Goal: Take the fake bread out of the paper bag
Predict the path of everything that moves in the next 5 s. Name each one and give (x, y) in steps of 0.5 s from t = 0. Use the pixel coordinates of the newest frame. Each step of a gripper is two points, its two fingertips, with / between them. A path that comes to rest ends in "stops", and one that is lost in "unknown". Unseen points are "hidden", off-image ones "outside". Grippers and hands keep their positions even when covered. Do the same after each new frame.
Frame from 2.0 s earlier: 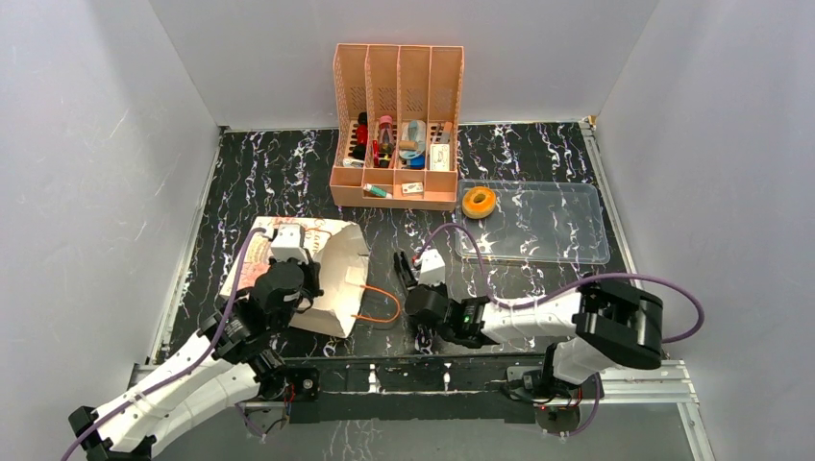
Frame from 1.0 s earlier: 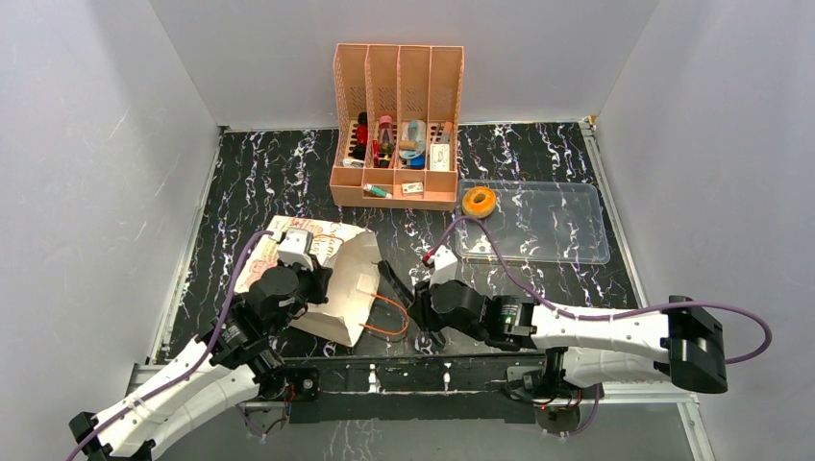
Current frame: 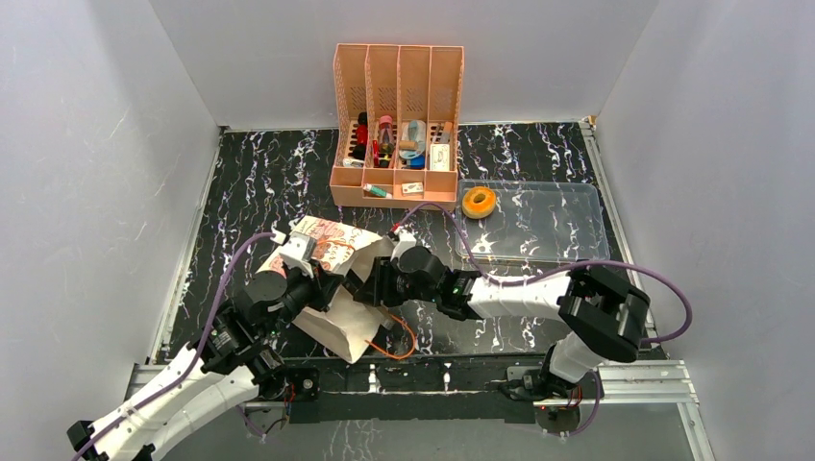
printed paper bag: (329, 285) (330, 285) (330, 284) (328, 284) (326, 284) (322, 283) (318, 282) (315, 281) (315, 279) (317, 275) (312, 265)
black tongs: (360, 298) (353, 290) (347, 289) (345, 290) (342, 290) (337, 292) (331, 293) (326, 291) (341, 288) (366, 294) (373, 294)
robot's left gripper: (343, 275)/(343, 275) (343, 276)/(343, 276) (345, 277)/(345, 277) (345, 278)/(345, 278) (346, 279)/(346, 279) (349, 280)/(349, 280) (347, 280)/(347, 280) (341, 276)/(341, 276) (334, 272)/(334, 272) (323, 260)/(323, 260) (310, 254)/(310, 254)
robot's right gripper: (355, 298)/(362, 297) (346, 291)/(354, 292) (344, 290)/(352, 294) (343, 290)/(350, 295) (339, 290)/(346, 295) (333, 290)/(341, 296) (329, 290)/(337, 296) (332, 290)/(332, 290) (352, 292)/(352, 292) (368, 298)/(368, 298) (377, 299)/(377, 299)

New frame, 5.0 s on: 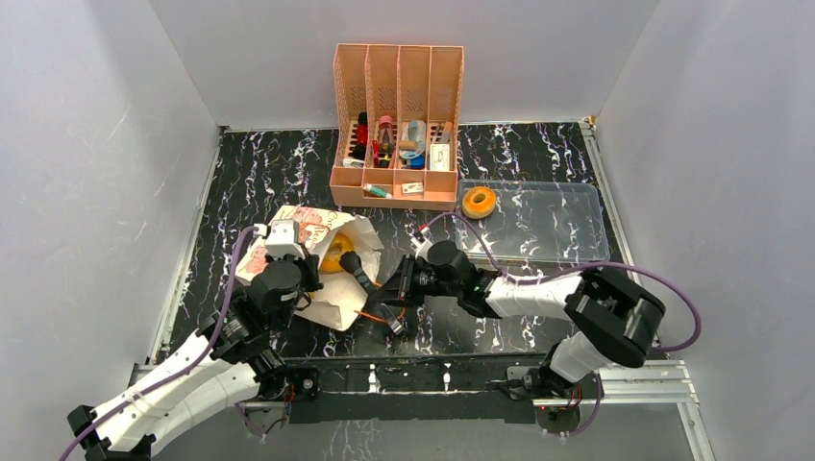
printed paper bag: (312, 265) (311, 259) (299, 260) (291, 267) stops
black tongs: (373, 294) (387, 297) (407, 289) (434, 276) (469, 252) (504, 227) (507, 232) (510, 237) (511, 236) (512, 247) (497, 252)
orange fake bagel: (334, 253) (347, 253) (378, 240) (415, 219) (464, 199) (511, 180) (515, 188) (518, 196) stops
robot's right gripper: (373, 298)/(373, 298) (386, 302)/(386, 302) (402, 299)/(403, 299) (436, 281)/(436, 281) (467, 254)/(467, 254) (500, 231)/(500, 231) (504, 236)/(504, 237) (504, 239)/(508, 245) (503, 240)/(508, 247) (504, 240)/(509, 247) (501, 248)/(506, 254)

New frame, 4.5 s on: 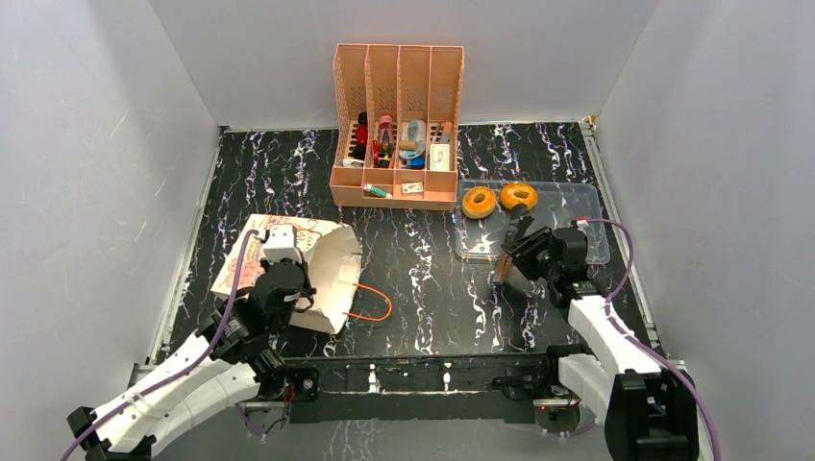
printed paper bag: (292, 271) (293, 271) (295, 272) (297, 272) (298, 272) (300, 272) (302, 273) (304, 273) stops
black tongs: (512, 247) (497, 252) (482, 258) (468, 263) (453, 268) (438, 273) (423, 279) (409, 284) (394, 289) (379, 294) (365, 300)
robot's left gripper: (305, 262)/(305, 262) (311, 264)/(311, 264) (326, 266)/(326, 266) (335, 264)/(335, 264) (343, 269)/(343, 269) (344, 271)/(344, 271) (344, 274)/(344, 274) (343, 278)/(343, 278) (336, 269)/(336, 269) (328, 265)/(328, 265) (335, 269)/(335, 269)
robot's right gripper: (504, 246)/(508, 253) (489, 255)/(494, 260) (446, 289)/(452, 291) (418, 317)/(423, 316) (383, 319)/(389, 319) (355, 303)/(361, 305) (339, 298)/(347, 300) (336, 301)/(336, 301) (351, 299)/(351, 299) (363, 296)/(364, 296) (352, 300)/(357, 302)

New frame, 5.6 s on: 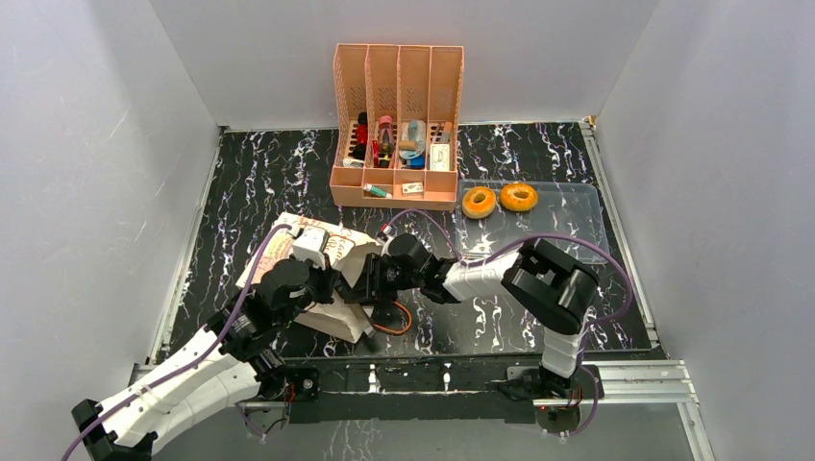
robot's left gripper: (338, 271)/(338, 271) (340, 272)/(340, 272) (340, 272)/(340, 272) (340, 274)/(340, 274) (325, 265)/(325, 265) (331, 264)/(331, 264) (359, 267)/(359, 267) (355, 255)/(355, 255) (346, 258)/(346, 258) (340, 266)/(340, 266) (337, 270)/(337, 270)
robot's right gripper: (346, 301)/(352, 303) (339, 300)/(346, 302) (336, 299)/(343, 300) (335, 299)/(335, 299) (351, 308)/(351, 308) (365, 310)/(365, 310) (369, 316)/(370, 316) (370, 321)/(370, 321) (357, 315)/(358, 316) (351, 317)/(357, 317) (344, 317)/(348, 316)

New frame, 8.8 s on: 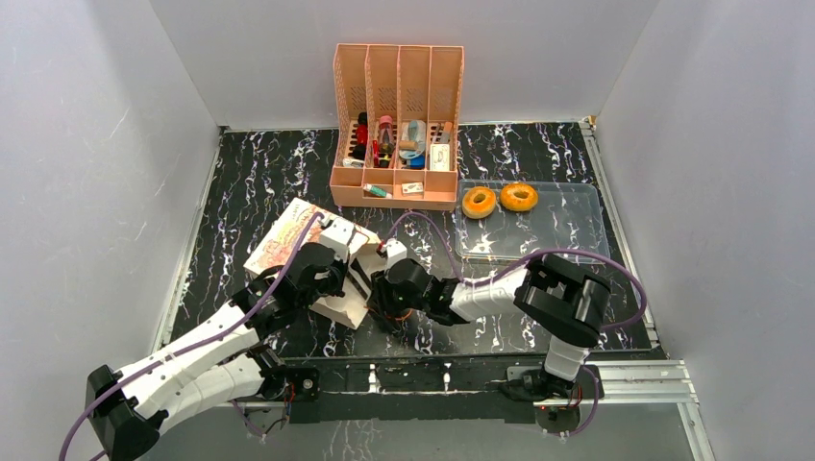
printed paper bag: (315, 260) (315, 260) (313, 260) (310, 258) (304, 253) (296, 250) (299, 250) (302, 251) (306, 252) (301, 254) (296, 255)
black tongs: (373, 298) (365, 293) (351, 288) (340, 284) (327, 277) (318, 273) (337, 285) (356, 297) (375, 310) (395, 316) (419, 310)
oval orange fake bread: hidden hidden hidden hidden hidden hidden hidden hidden (346, 264) (362, 262) (394, 251)
robot's left gripper: (347, 267)/(347, 267) (347, 267)/(347, 267) (348, 268)/(348, 268) (347, 270)/(347, 270) (338, 270)/(338, 270) (332, 268)/(332, 268) (334, 271)/(334, 271) (335, 266)/(335, 266) (333, 257)/(333, 257) (329, 254)/(329, 254) (320, 252)/(320, 252)
robot's right gripper: (368, 304)/(375, 300) (360, 303)/(368, 299) (351, 296)/(359, 292) (349, 293)/(358, 289) (342, 287)/(352, 283) (337, 280)/(337, 280) (344, 286)/(344, 286) (364, 295)/(364, 295) (377, 311)/(377, 311) (389, 325)/(389, 325) (413, 328)/(413, 328)

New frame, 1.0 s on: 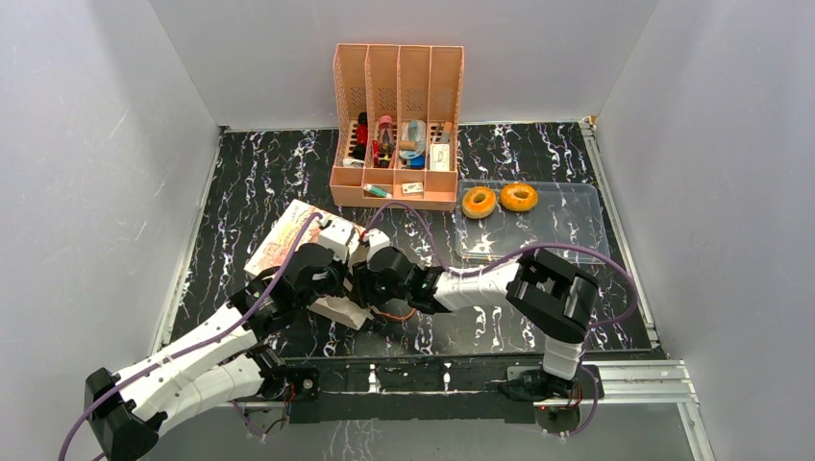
printed paper bag: (313, 260) (310, 258) (303, 253) (296, 250) (299, 250) (303, 251) (306, 252) (300, 254) stops
black tongs: (350, 288) (339, 283) (326, 277) (320, 273) (339, 286) (358, 298) (377, 311) (397, 317) (421, 309) (450, 287) (464, 251)
oval orange fake bread: hidden hidden hidden hidden hidden hidden (346, 264) (364, 262) (398, 249) (444, 225) (478, 187)
robot's left gripper: (348, 268)/(348, 268) (347, 270)/(347, 270) (338, 270)/(338, 270) (332, 268)/(332, 268) (334, 271)/(334, 271) (335, 266)/(335, 266) (333, 257)/(333, 257) (329, 254)/(329, 254) (320, 252)/(320, 252) stops
robot's right gripper: (350, 296)/(359, 292) (349, 293)/(358, 289) (342, 287)/(352, 283) (337, 280)/(337, 280) (344, 286)/(344, 286) (364, 295)/(364, 295) (377, 311)/(377, 311) (389, 325)/(389, 325) (413, 328)/(413, 328) (439, 317)/(439, 317) (460, 290)/(460, 290)

